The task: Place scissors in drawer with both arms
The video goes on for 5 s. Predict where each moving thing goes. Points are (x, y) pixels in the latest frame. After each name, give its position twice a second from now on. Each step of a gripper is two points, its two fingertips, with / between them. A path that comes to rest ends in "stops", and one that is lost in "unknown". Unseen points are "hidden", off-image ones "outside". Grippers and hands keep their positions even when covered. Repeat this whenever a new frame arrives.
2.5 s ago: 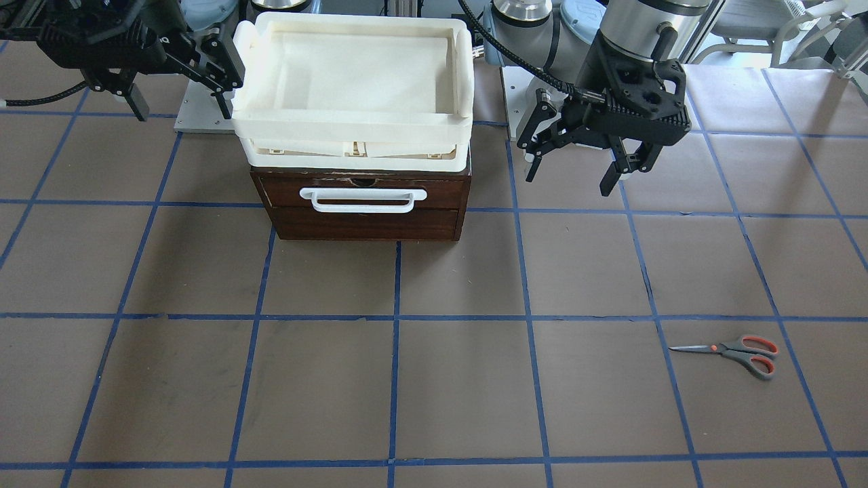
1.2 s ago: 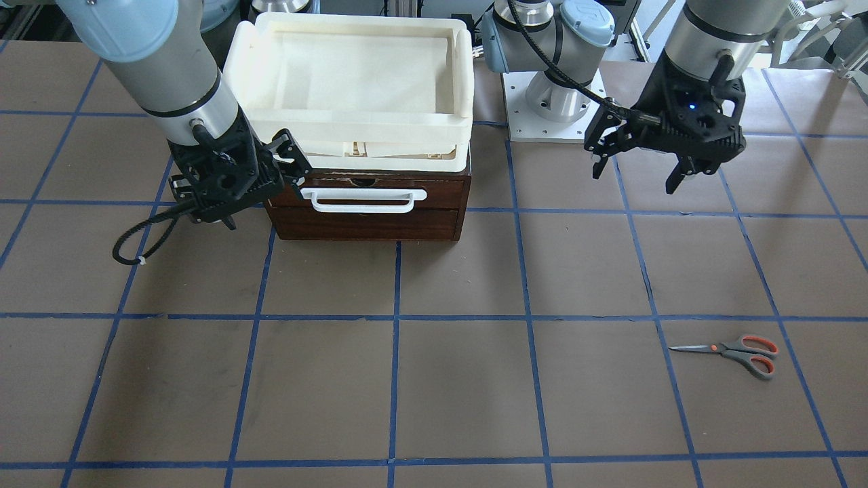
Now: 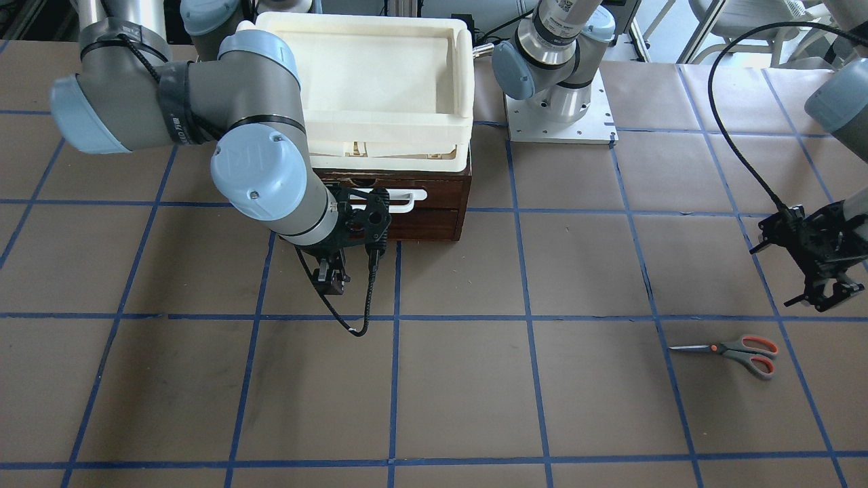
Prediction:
wooden drawer with white handle: (364, 190) (364, 190) (364, 190) (364, 190) (364, 190) (364, 190) (363, 193) (362, 201) (361, 209) (361, 218) (362, 227)
robot's left gripper: (784, 300)/(751, 253) (785, 340)/(760, 293) (759, 358)/(746, 311) (735, 363)/(727, 317) (730, 367)/(723, 323) (730, 366)/(723, 323) (728, 364)/(722, 326) (726, 359)/(722, 333) (725, 355)/(722, 337) (729, 356)/(726, 341) (738, 358)/(734, 342)
robot's right gripper: (349, 222)/(343, 275) (355, 210)/(355, 263) (354, 209)/(355, 260) (346, 203)/(347, 255) (343, 191)/(343, 243) (344, 195)/(344, 246) (346, 202)/(346, 252) (349, 226)/(349, 276) (343, 248)/(343, 300) (344, 273)/(343, 324) (346, 288)/(346, 339)

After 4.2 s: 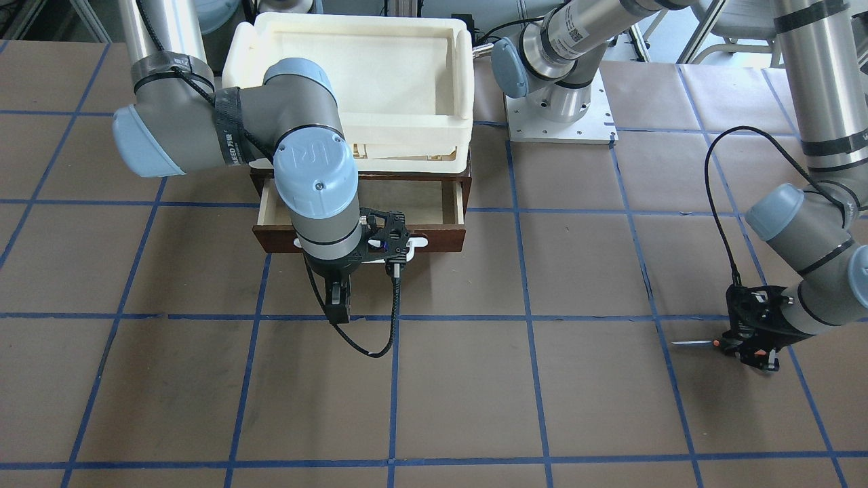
scissors with grey and orange handles: (740, 347) (742, 343) (743, 339) (745, 335) (740, 309) (713, 284) (630, 268) (547, 252) (488, 240) (429, 229) (395, 224)
wooden drawer with white handle: (361, 211) (362, 221) (363, 230) (363, 239) stops
robot's left gripper: (727, 354)/(724, 338) (731, 357)/(728, 342) (742, 357)/(738, 341) (737, 344)/(732, 327) (740, 316)/(734, 299) (717, 292)/(709, 273) (649, 280)/(640, 261) (535, 259)/(531, 241) (451, 238)/(449, 221) (407, 237)/(406, 220) (384, 228)/(383, 212)
robot's right gripper: (343, 259)/(342, 310) (345, 277)/(344, 329) (347, 292)/(346, 344) (349, 308)/(348, 359) (344, 316)/(342, 368) (305, 289)/(291, 347) (224, 187)/(164, 235) (223, 137)/(141, 149) (237, 127)/(161, 129) (240, 122)/(165, 122) (238, 121)/(165, 118)

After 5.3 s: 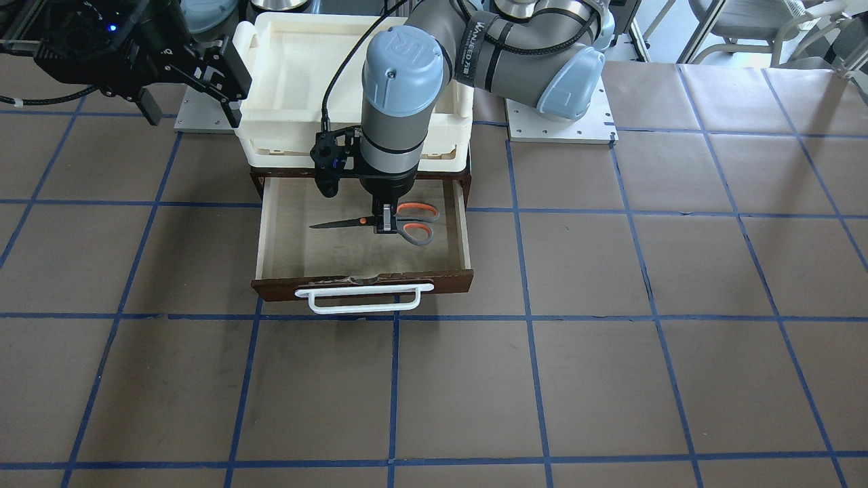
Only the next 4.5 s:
scissors with grey and orange handles: (388, 224) (388, 232) (388, 238) stops
robot's left gripper: (379, 229)/(379, 213) (377, 239)/(377, 223) (379, 244)/(378, 228) (381, 250)/(379, 214) (432, 239)/(420, 189) (545, 229)/(495, 187) (614, 182)/(545, 161) (623, 146)/(554, 140) (625, 164)/(560, 164) (648, 180)/(583, 182)
robot's right gripper: (237, 123)/(163, 119) (220, 129)/(143, 121) stops

